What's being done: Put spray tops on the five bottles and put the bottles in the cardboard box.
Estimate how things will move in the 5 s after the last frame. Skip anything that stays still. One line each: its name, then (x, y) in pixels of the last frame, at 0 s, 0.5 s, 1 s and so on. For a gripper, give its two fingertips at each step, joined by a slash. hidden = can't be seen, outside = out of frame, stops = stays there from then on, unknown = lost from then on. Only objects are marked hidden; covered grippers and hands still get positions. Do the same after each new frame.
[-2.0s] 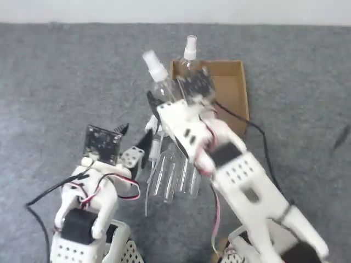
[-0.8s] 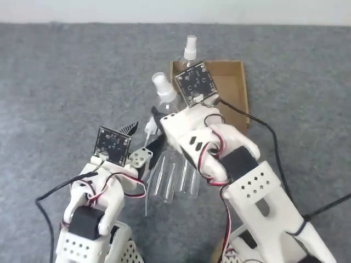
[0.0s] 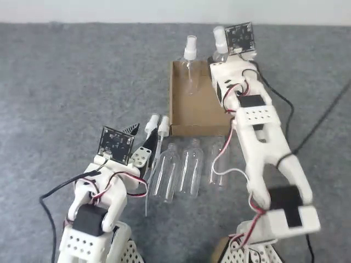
clear bottle with white spray top: (222, 60) (224, 64) (225, 64) (225, 65) (227, 65) (230, 65) stops
clear plastic bottle: (219, 162) (219, 162) (219, 162) (219, 162) (219, 162) (219, 162) (219, 162) (219, 162) (219, 162) (219, 162) (229, 162)
left gripper: (139, 123)/(157, 128) (139, 123)/(157, 128) (139, 123)/(157, 128) (139, 123)/(157, 128) (139, 123)/(157, 128) (139, 123)/(157, 128) (139, 122)/(157, 128) (139, 122)/(157, 128) (135, 124)/(153, 129) (121, 128)/(139, 131) (110, 131)/(128, 132)
right gripper: (210, 57)/(233, 54) (212, 59)/(235, 58) (213, 59)/(237, 58) (213, 60)/(237, 59) (216, 60)/(242, 59) (218, 57)/(245, 57) (219, 50)/(248, 50) (229, 50)/(258, 50) (229, 96)/(257, 93) (209, 154)/(234, 148) (215, 162)/(240, 158)

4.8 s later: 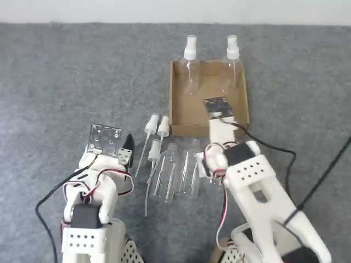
clear plastic bottle: (219, 162) (249, 163) (280, 163) (305, 163) (307, 160) (310, 156) (312, 154) (312, 154) (314, 152) (316, 150) hidden
white spray top with tube: (148, 137) (148, 137) (148, 137) (147, 137) (145, 137) (144, 136) (141, 136) (134, 134) (129, 141) (126, 148) (127, 148)
left gripper: (112, 132)/(130, 133) (107, 128)/(125, 128) (102, 123)/(120, 124) (102, 119)/(118, 120) (116, 119)/(130, 121) (130, 119)/(142, 122) (140, 118)/(151, 122) (134, 116)/(145, 119) (129, 120)/(139, 123) (126, 125)/(136, 128) (126, 125)/(136, 128)
right gripper: (203, 161)/(229, 157) (237, 164)/(261, 160) (270, 168)/(293, 164) (297, 171)/(318, 166) (300, 168)/(320, 161) (303, 166)/(322, 157) (305, 164)/(324, 153) (305, 164)/(324, 153) (304, 163)/(324, 152) (303, 152)/(323, 143) (303, 142)/(322, 136)

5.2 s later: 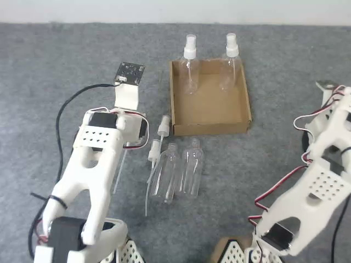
clear plastic bottle: hidden hidden hidden hidden hidden hidden (159, 151) (164, 143) (165, 144) (167, 145) (169, 144)
white spray top with tube: (127, 148) (127, 148) (123, 148) (112, 119) (102, 90) (110, 87) (118, 83) (132, 95) (147, 111) (157, 118) (160, 118)
left gripper: (126, 125)/(136, 128) (126, 125)/(136, 128) (121, 124)/(132, 127) (104, 92)/(116, 92) (88, 61)/(101, 58) (96, 58)/(109, 54) (103, 55)/(116, 51) (120, 75)/(133, 71) (137, 92)/(151, 91) (141, 95)/(158, 96) (134, 89)/(154, 90)
right gripper: (304, 147)/(322, 140) (301, 146)/(323, 140) (286, 108)/(309, 105) (217, 126)/(239, 118) (147, 144)/(168, 130) (143, 144)/(164, 129) (138, 145)/(161, 129) (143, 141)/(167, 127) (145, 142)/(170, 128) (148, 140)/(173, 127) (150, 135)/(175, 123)

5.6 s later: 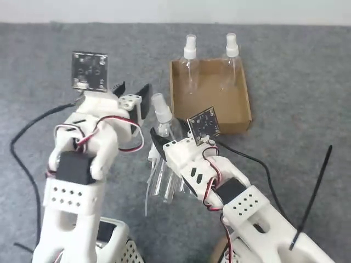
clear plastic bottle: (171, 142) (172, 144) (176, 132) (175, 112) (171, 106) (194, 98) (190, 95) stops
white spray top with tube: (165, 118) (167, 122) (171, 109) (169, 88) (165, 84) (193, 76) (189, 75) (189, 79) stops
left gripper: (124, 82)/(149, 84) (125, 88)/(149, 91) (116, 105)/(142, 107) (136, 131)/(165, 143) (141, 128)/(171, 146) (135, 124)/(167, 136) (125, 122)/(133, 122) (120, 118)/(123, 119) stops
right gripper: (152, 128)/(178, 118) (154, 132)/(180, 123) (158, 119)/(185, 111) (155, 102)/(184, 93) (151, 96)/(180, 88) (172, 81)/(204, 76) (177, 86)/(202, 81) stops

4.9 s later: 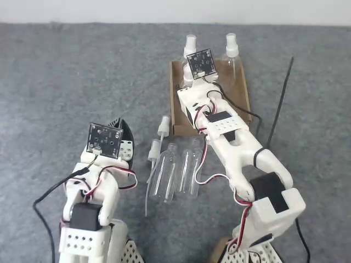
right gripper: (178, 86)/(201, 82) (178, 84)/(203, 80) (179, 82)/(204, 79) (179, 81)/(205, 78) (180, 80)/(206, 78) (179, 80)/(206, 78) (179, 76)/(206, 73) (178, 90)/(206, 87) (178, 119)/(204, 114) (177, 147)/(202, 141) (178, 166)/(200, 159)

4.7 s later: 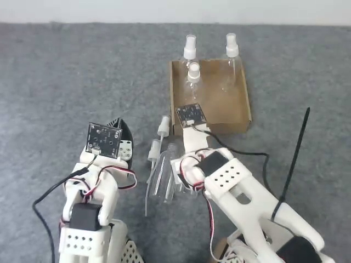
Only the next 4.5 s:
clear plastic bottle: (191, 169) (187, 168) (214, 164) (280, 148) (296, 159) (296, 159) (293, 162) (293, 163) (293, 163) (291, 166)
white spray top with tube: (161, 140) (159, 140) (160, 140) (160, 140) (160, 140) (159, 140) (148, 140) stops
white spray top with tube: (152, 166) (149, 166) (150, 166) (151, 166) (151, 166) (152, 167) (148, 167) (147, 167) (147, 168) (124, 169)
left gripper: (118, 118)/(122, 119) (118, 118)/(121, 119) (109, 113)/(114, 113) (120, 122)/(131, 124) (144, 120)/(162, 124) (152, 124)/(164, 127) (140, 123)/(152, 126) (128, 131)/(145, 135) (130, 141)/(147, 146) (122, 147)/(135, 151)
right gripper: (177, 158)/(201, 152) (178, 171)/(198, 163) (205, 168)/(225, 161) (271, 158)/(292, 152) (286, 169)/(307, 163) (286, 169)/(307, 163) (284, 171)/(305, 165) (284, 172)/(304, 165) (284, 172)/(304, 165) (281, 175)/(302, 168)

